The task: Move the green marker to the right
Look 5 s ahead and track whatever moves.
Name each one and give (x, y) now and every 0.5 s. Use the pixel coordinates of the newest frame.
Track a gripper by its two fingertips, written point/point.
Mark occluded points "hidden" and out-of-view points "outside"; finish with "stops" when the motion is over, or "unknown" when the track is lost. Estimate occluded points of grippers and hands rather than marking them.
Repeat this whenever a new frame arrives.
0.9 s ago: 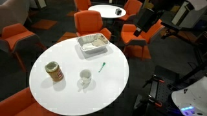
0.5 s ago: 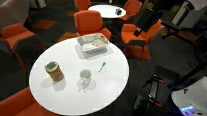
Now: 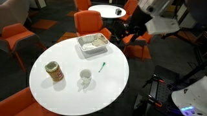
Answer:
green marker: (102, 67) (102, 67) (102, 67) (102, 67) (102, 67) (102, 67) (102, 67) (101, 67) (103, 67) (110, 68) (117, 69)
gripper: (130, 41)/(117, 43) (118, 49)/(107, 49) (115, 57)/(105, 55) (114, 62)/(106, 59) (108, 63)/(101, 59) (107, 64)/(100, 61) (106, 64)/(100, 62) (103, 64)/(101, 64) (103, 63)/(101, 62) (111, 63)/(109, 63) (119, 67)/(117, 67)

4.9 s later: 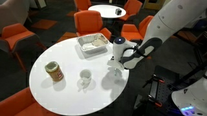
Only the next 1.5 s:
gripper: (118, 67)/(116, 66) (119, 67)/(114, 65) (122, 57)/(112, 53) (125, 53)/(113, 49)

